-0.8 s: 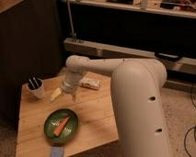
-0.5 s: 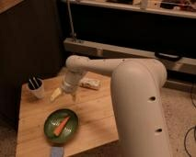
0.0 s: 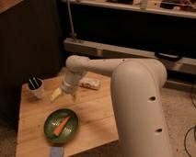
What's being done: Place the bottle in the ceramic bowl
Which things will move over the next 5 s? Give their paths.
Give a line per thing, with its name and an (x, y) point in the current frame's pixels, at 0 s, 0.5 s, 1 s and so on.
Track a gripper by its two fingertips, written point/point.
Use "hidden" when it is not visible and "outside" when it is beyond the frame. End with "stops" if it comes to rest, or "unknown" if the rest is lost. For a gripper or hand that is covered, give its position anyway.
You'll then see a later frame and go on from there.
robot's right gripper: (51, 102)/(71, 100) (51, 103)/(71, 100) (51, 103)/(71, 100) (51, 103)/(70, 98) (49, 101)/(64, 86) (50, 100)/(65, 84) (58, 92)/(69, 75) (64, 85)/(74, 69) (68, 85)/(77, 69) (77, 83)/(84, 68) (79, 85)/(84, 71)

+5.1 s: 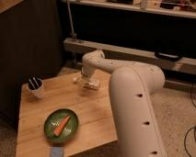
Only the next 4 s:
small white labelled bottle: (88, 83) (86, 85) (83, 85) (79, 82) (72, 87) (64, 102) (59, 111) (60, 111) (61, 111)
robot's right gripper: (79, 86)/(84, 72) (79, 90)/(85, 77) (80, 88)/(83, 82) (78, 79)/(78, 78) (68, 85)/(68, 84) (56, 102)/(58, 99) (52, 122)/(59, 108) (46, 121)/(56, 104) (44, 119)/(54, 102)

